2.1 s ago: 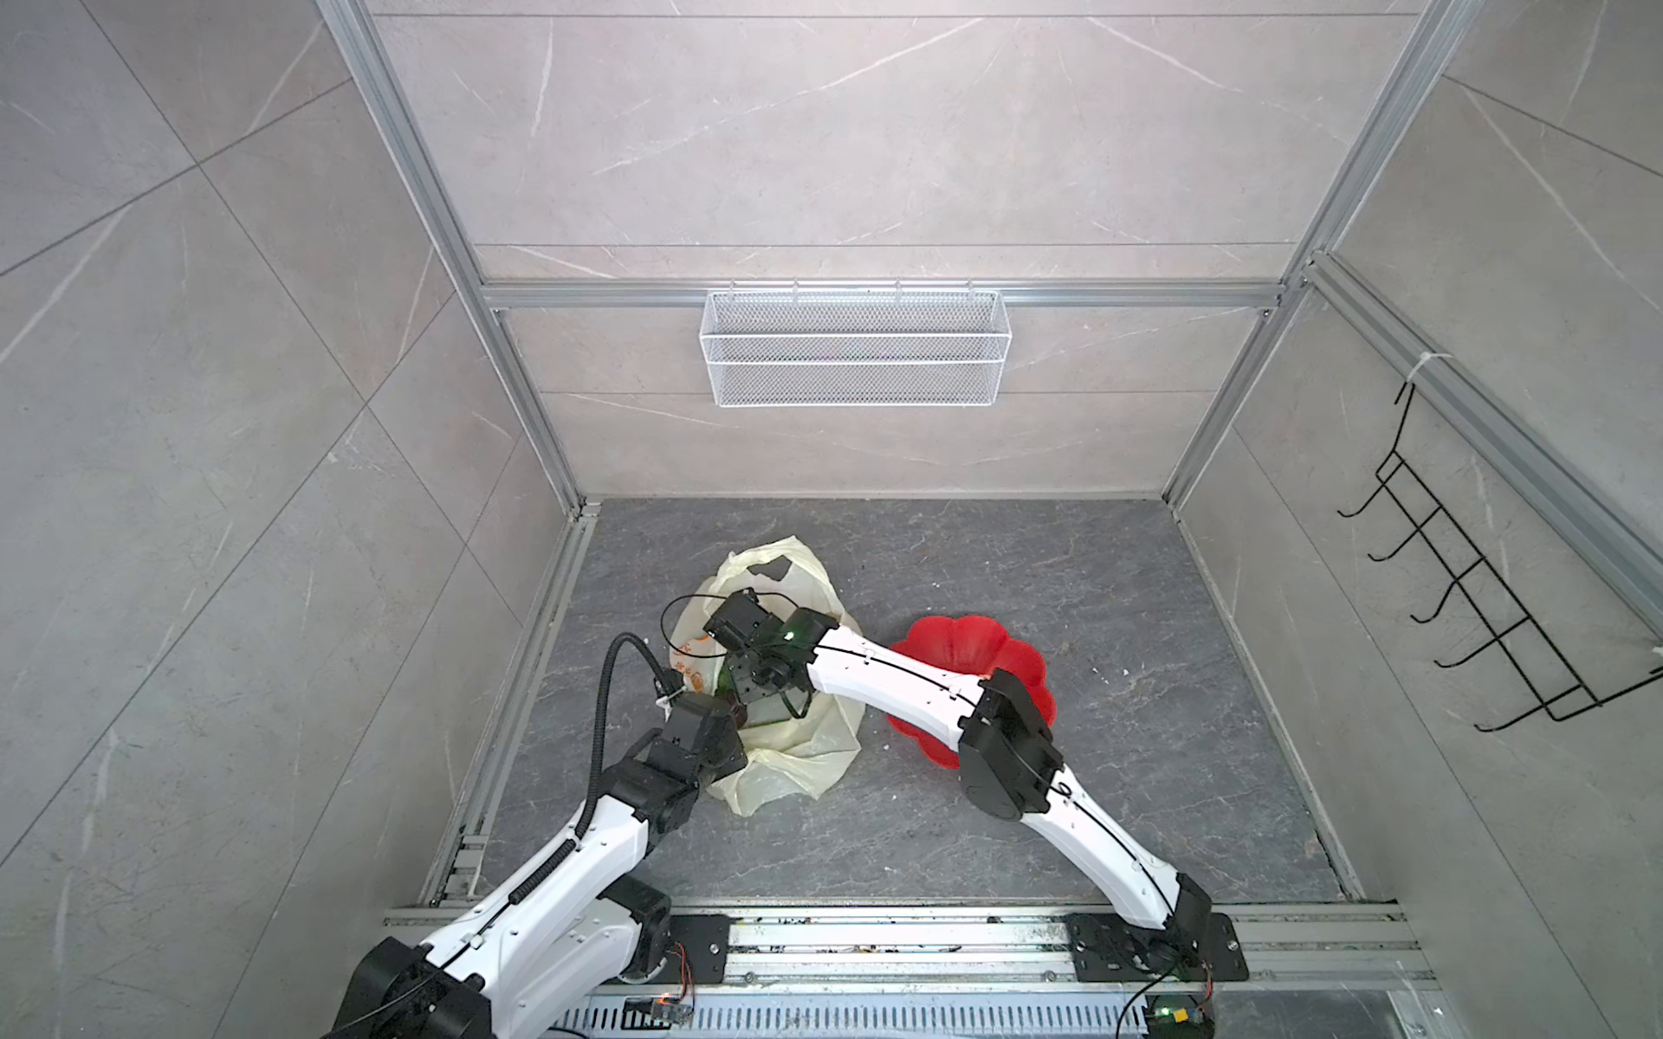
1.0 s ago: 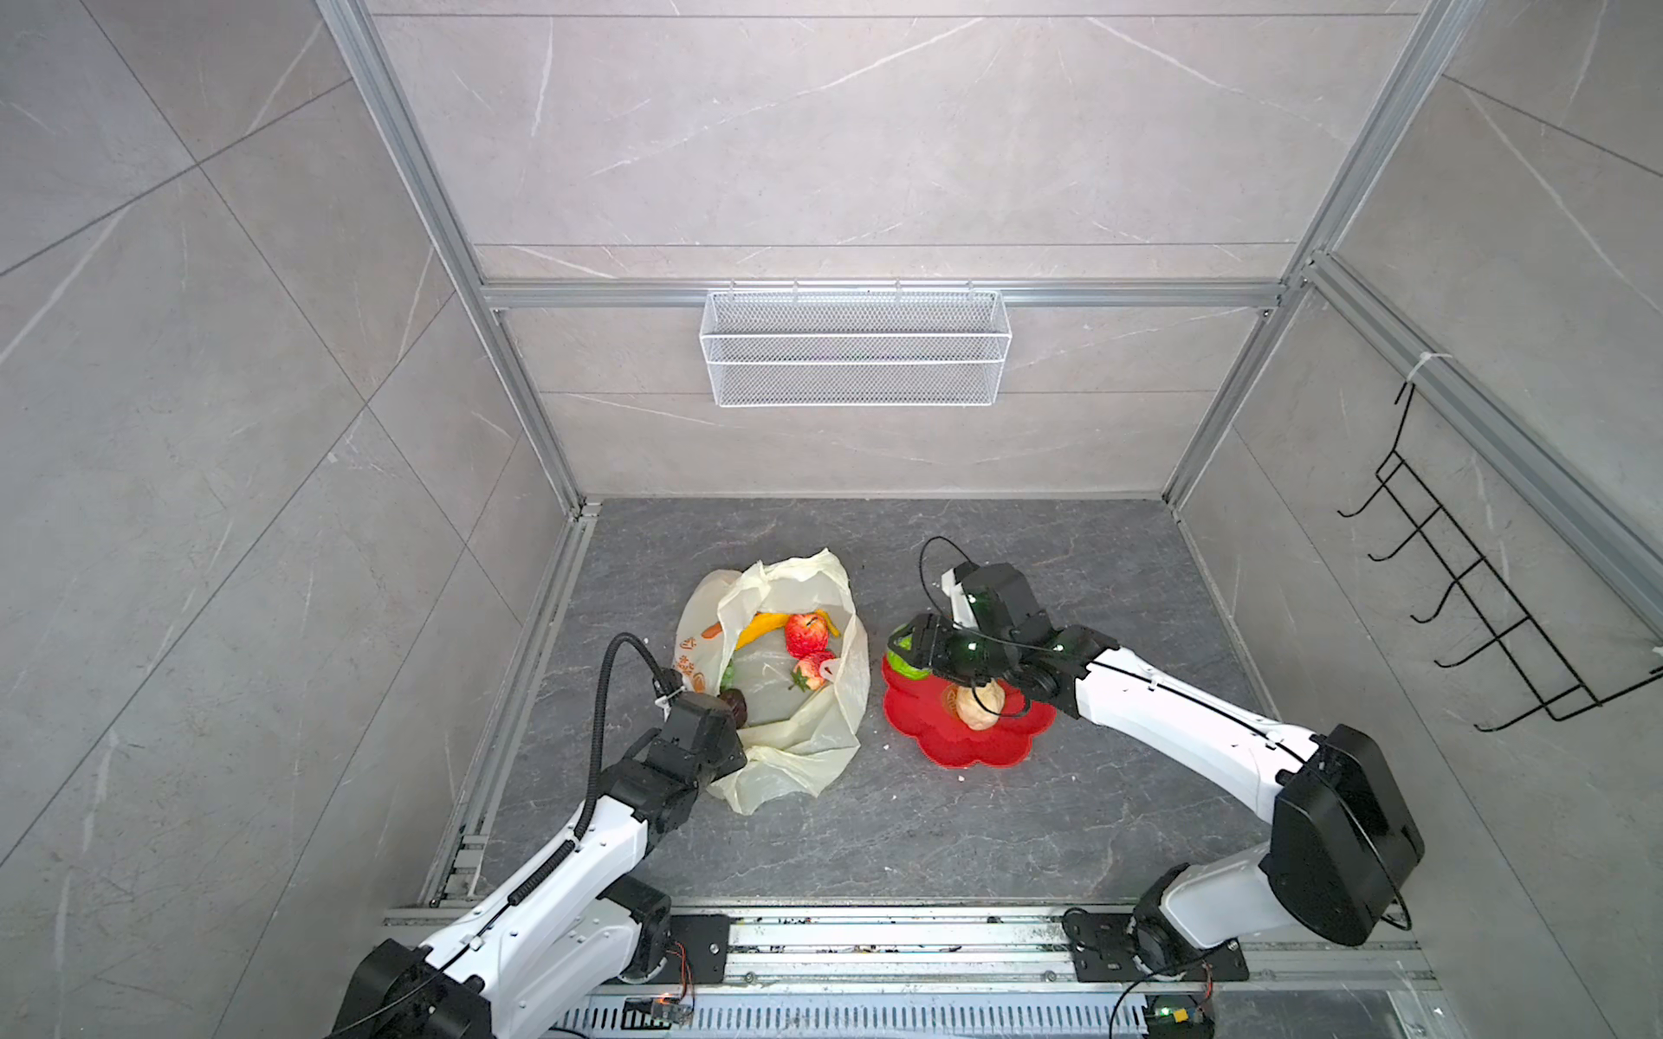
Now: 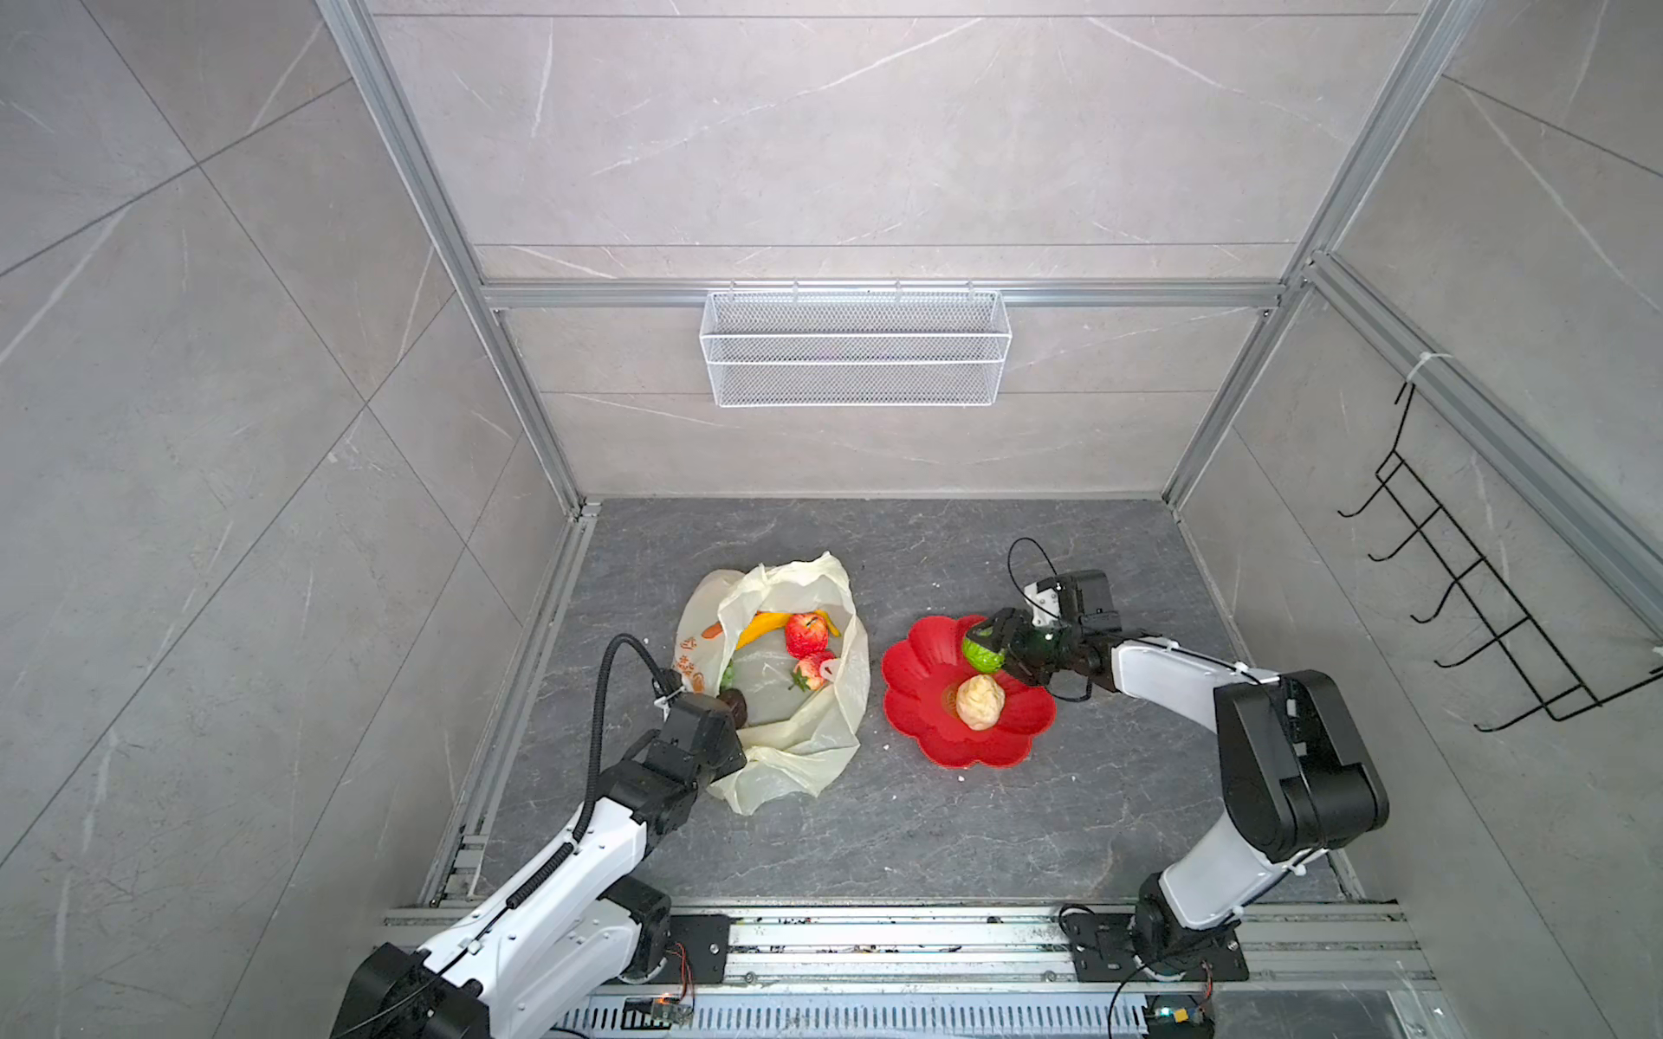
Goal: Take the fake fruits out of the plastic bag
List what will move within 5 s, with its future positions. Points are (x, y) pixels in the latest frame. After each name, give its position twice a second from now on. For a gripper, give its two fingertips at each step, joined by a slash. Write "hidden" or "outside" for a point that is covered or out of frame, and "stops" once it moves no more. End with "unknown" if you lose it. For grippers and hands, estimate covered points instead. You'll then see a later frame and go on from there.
right gripper: (990, 668)/(972, 631) (973, 675)/(951, 642) (967, 678)/(943, 647) (980, 678)/(956, 649) (990, 678)/(969, 647) (1005, 682)/(987, 649) (1014, 685)/(1002, 645) (989, 682)/(976, 644) (854, 702)/(841, 664) (794, 683)/(781, 644) (782, 657)/(794, 628)

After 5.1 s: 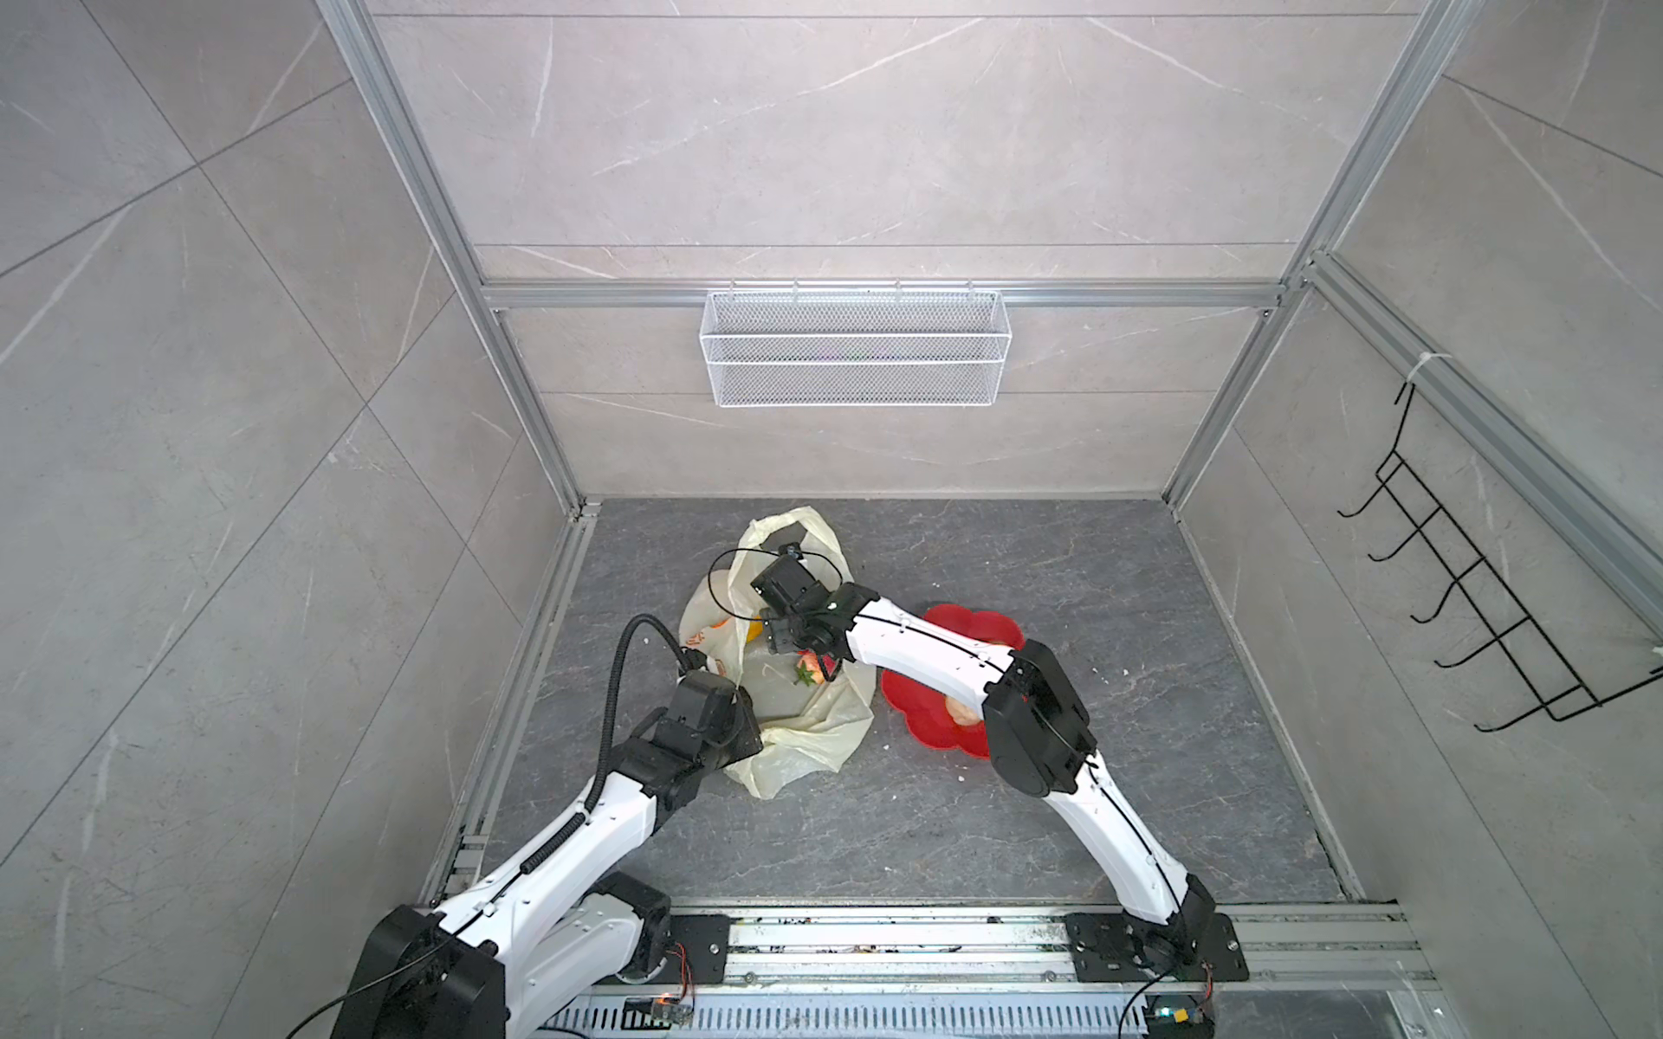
right gripper: (780, 652)/(798, 626) (777, 644)/(803, 623) (780, 644)/(803, 626) (782, 665)/(800, 639) (816, 694)/(811, 655) (911, 686)/(903, 650) (925, 659)/(953, 645) (919, 661)/(954, 648) (915, 663)/(955, 650) (914, 660)/(958, 649) (879, 670)/(908, 655)

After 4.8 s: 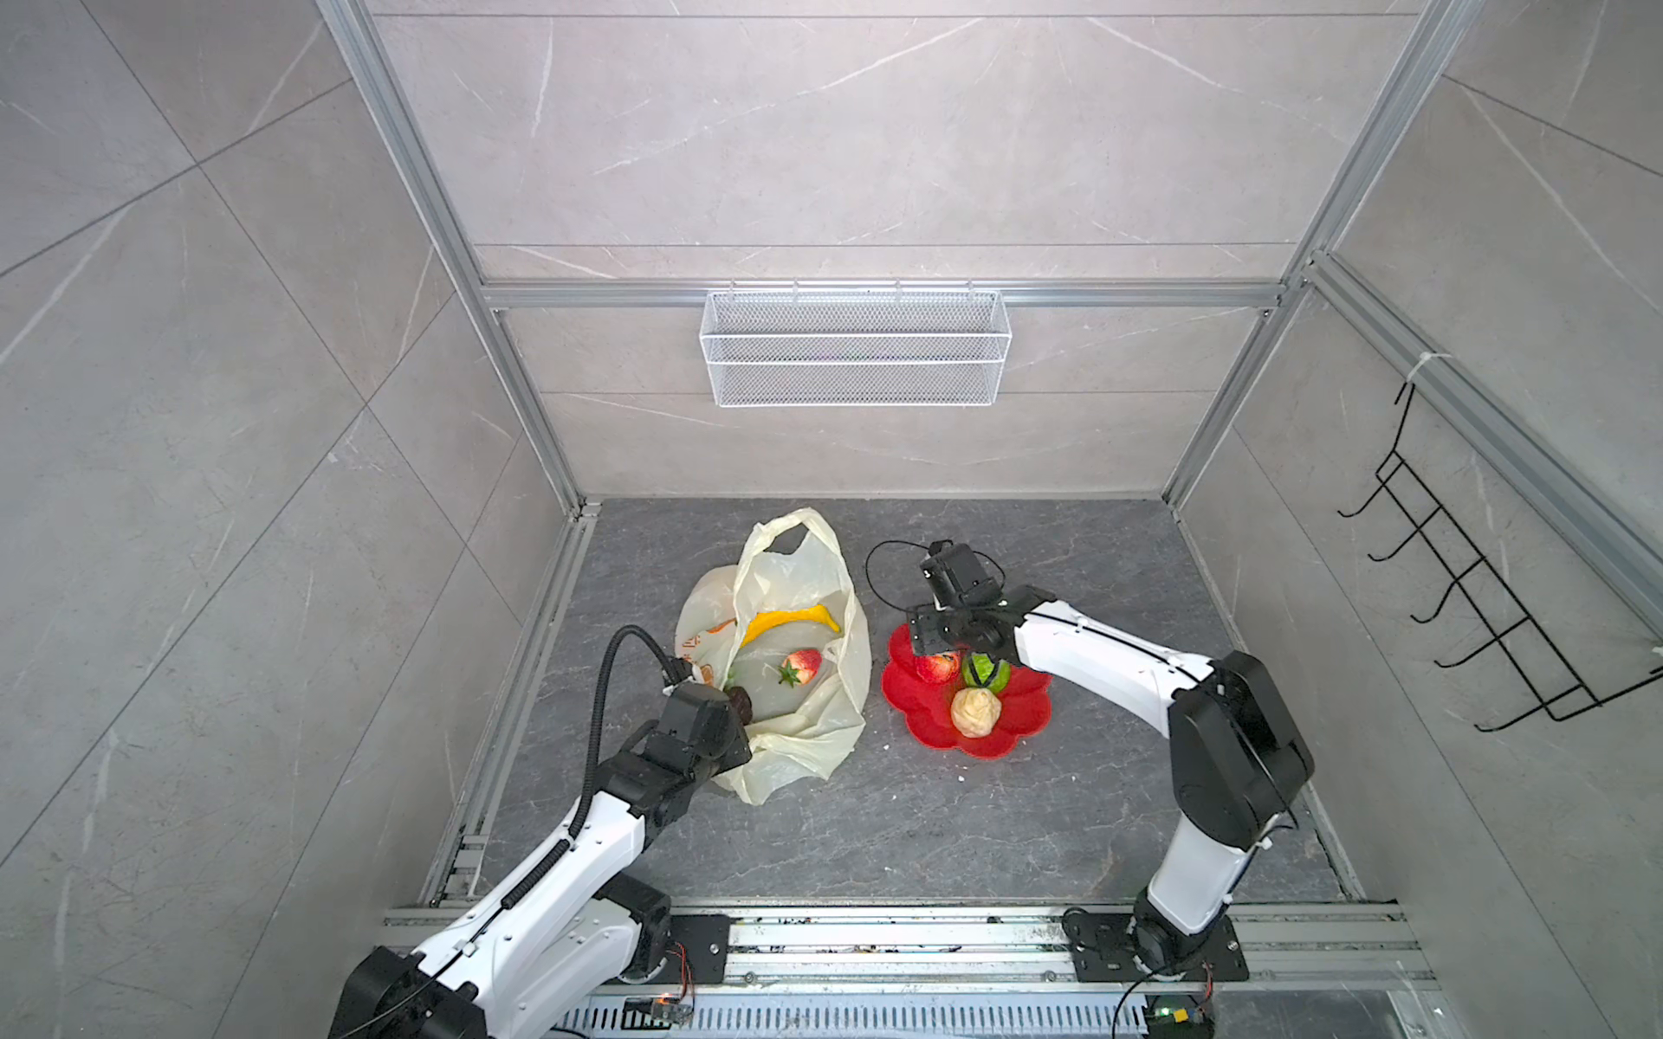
pale yellow plastic bag: (774, 662) (770, 679) (765, 694) (762, 701) stops
dark purple fruit: (735, 704) (728, 710) (721, 716) (719, 718) (718, 719) hidden hidden hidden hidden hidden (771, 720)
left gripper: (735, 743)/(743, 735) (720, 755)/(728, 748) (706, 767)/(714, 759) stops
right gripper: (917, 652)/(961, 644) (822, 697)/(829, 672) (742, 729)/(726, 694) (725, 731)/(709, 698) (716, 732)/(699, 701) (736, 734)/(720, 703) (762, 734)/(746, 701) (780, 738)/(754, 710) stops

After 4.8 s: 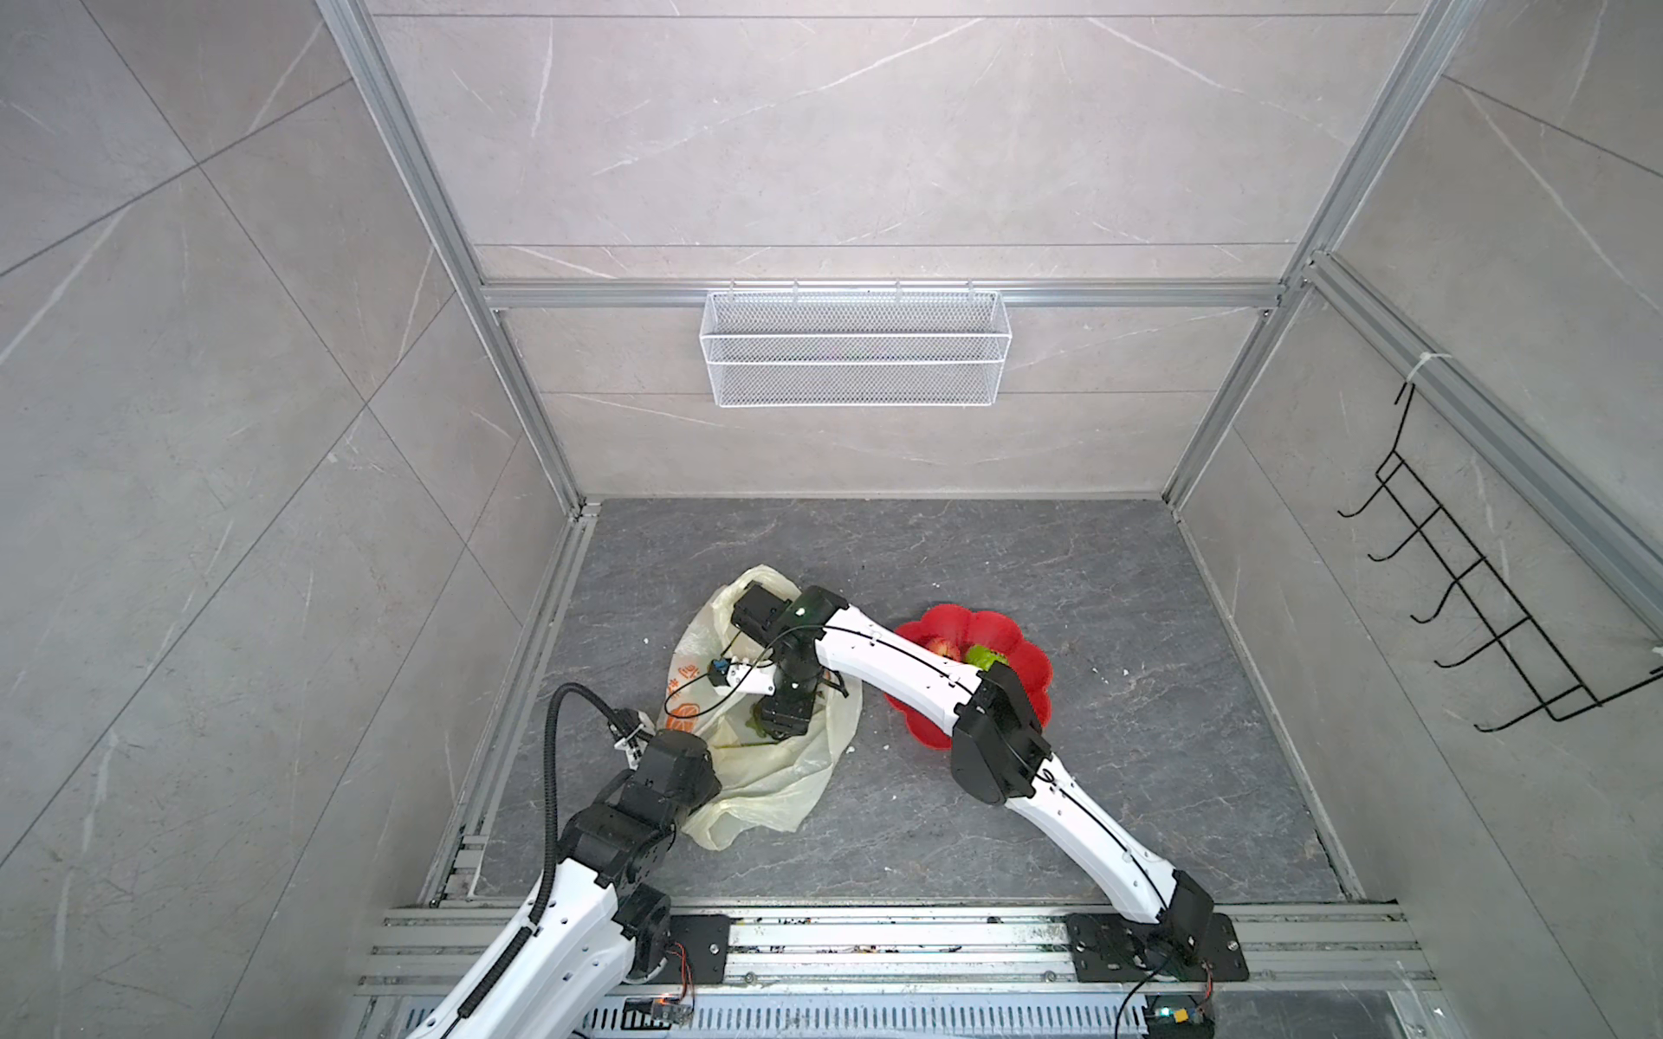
pale yellow plastic bag: (761, 709) (761, 709) (761, 708) (762, 704) (764, 704) (764, 704) (764, 704) (764, 704) (765, 701) (766, 690) (765, 674)
dark purple fruit: (772, 720) (770, 720) (770, 720) (782, 720) (827, 708) (897, 691) hidden hidden hidden hidden hidden
right gripper: (790, 735)/(754, 717) (788, 737)/(754, 718) (789, 739)/(755, 720) (798, 743)/(767, 716) (836, 733)/(815, 700) (900, 715)/(890, 679) (914, 718)/(906, 682) (920, 715)/(914, 677) (896, 725)/(887, 680) (848, 722)/(843, 676) (806, 688)/(812, 651)

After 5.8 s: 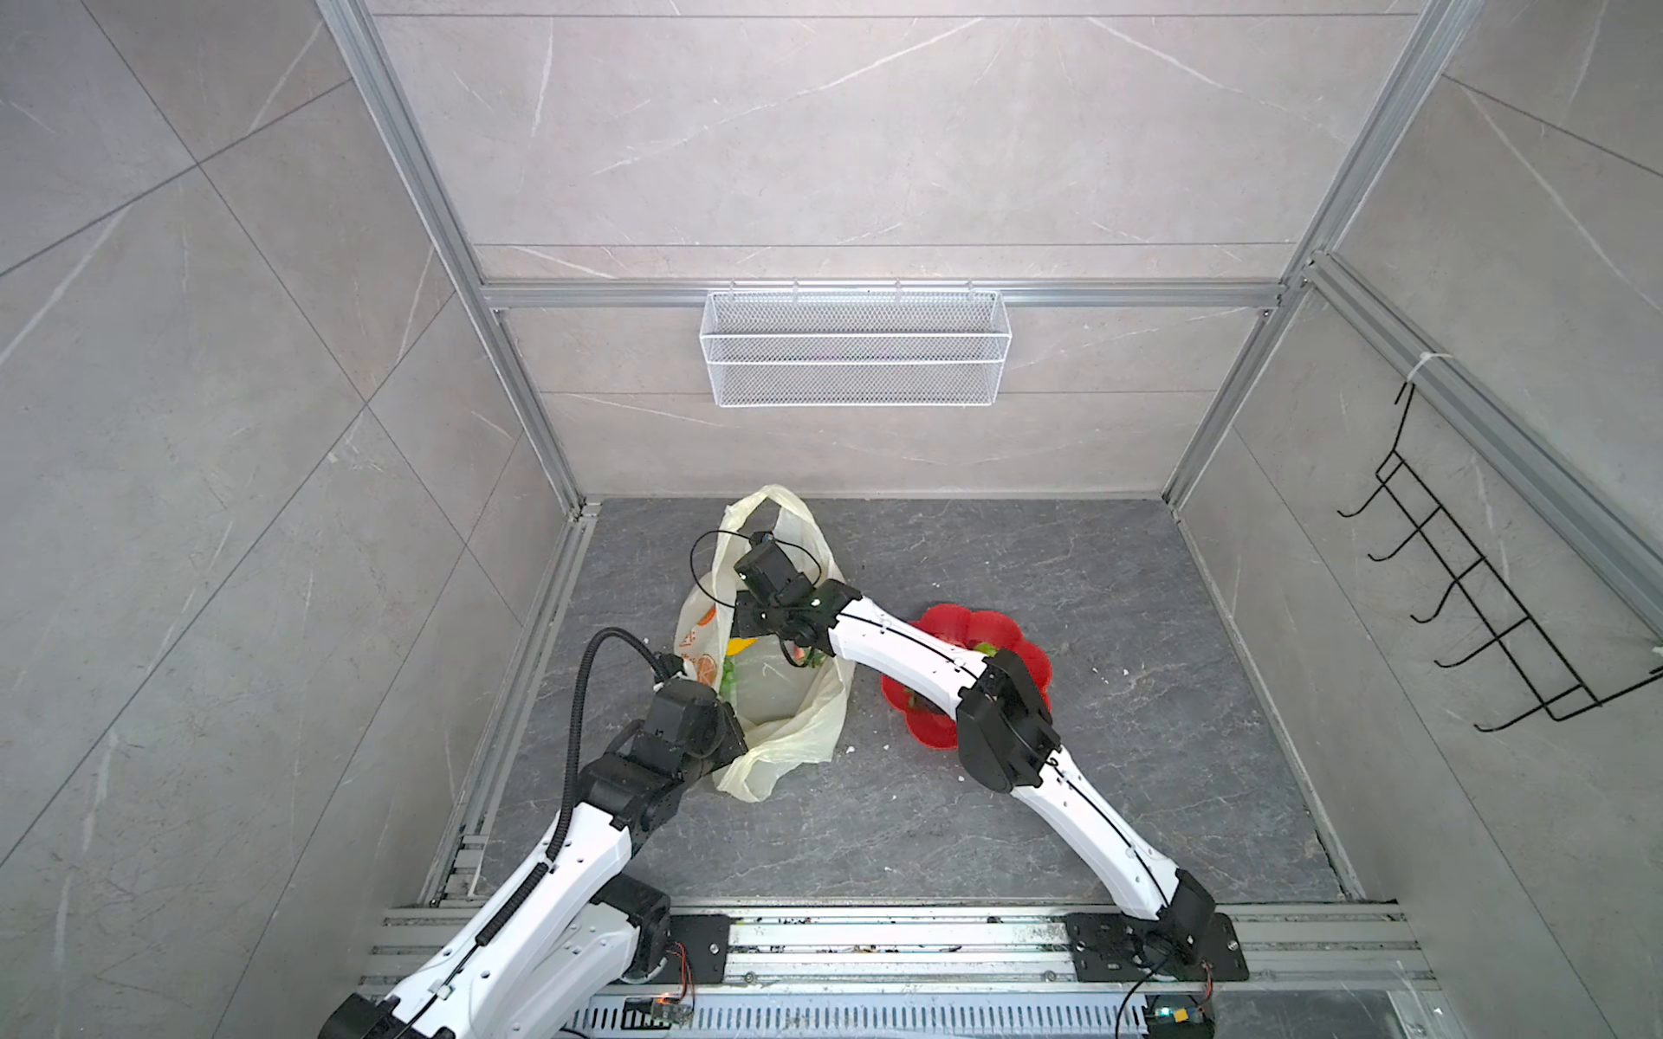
orange fruit: hidden hidden hidden (746, 631) (773, 650) (810, 658) (910, 664) (1006, 671) (1021, 691) hidden (1000, 701)
right gripper: (738, 634)/(764, 610) (733, 634)/(759, 610) (741, 629)/(766, 610) (741, 660)/(733, 623) (774, 682)/(765, 643) (815, 696)/(799, 660) (904, 698)/(910, 664) (990, 698)/(1016, 668) (1002, 710)/(1023, 676) (992, 720)/(1011, 683) (988, 720)/(1008, 681)

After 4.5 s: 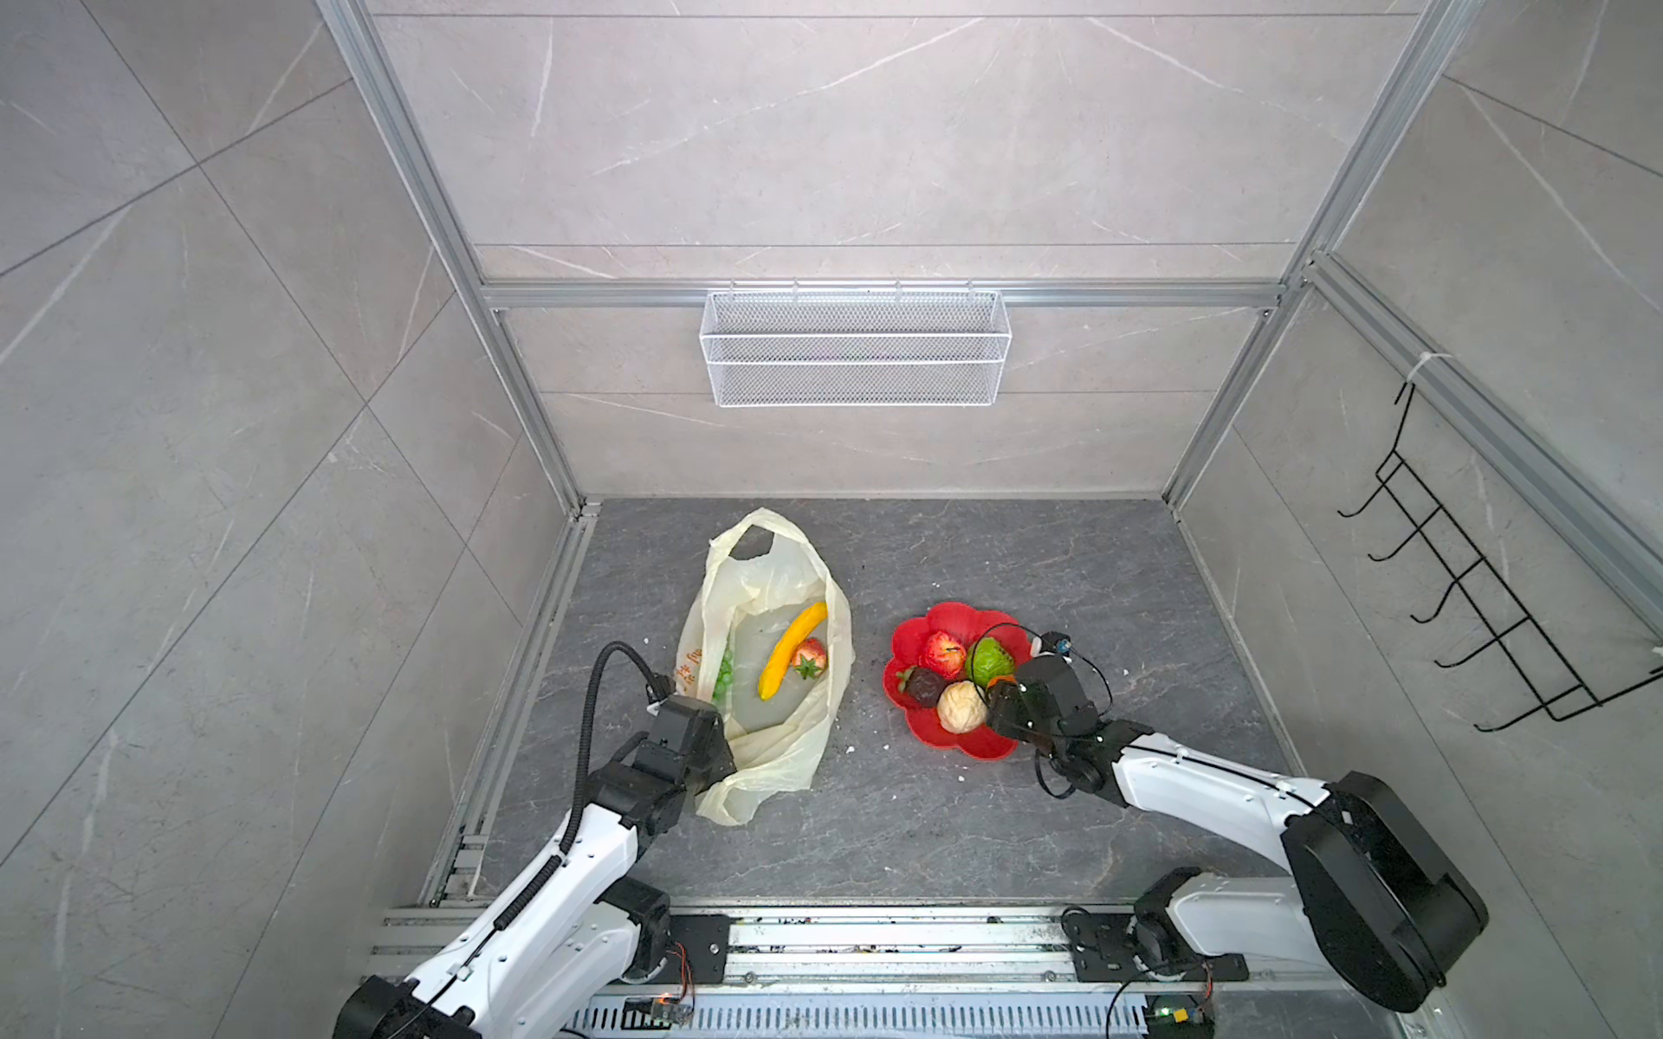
right gripper: (993, 720)/(1011, 683) (988, 720)/(1009, 681) (1000, 713)/(1010, 670) (886, 700)/(876, 656) (792, 696)/(778, 652) (785, 678)/(798, 652) (788, 668)/(818, 652) (790, 668)/(816, 652) (790, 672)/(814, 656) (794, 669)/(815, 653) (801, 666)/(805, 639)

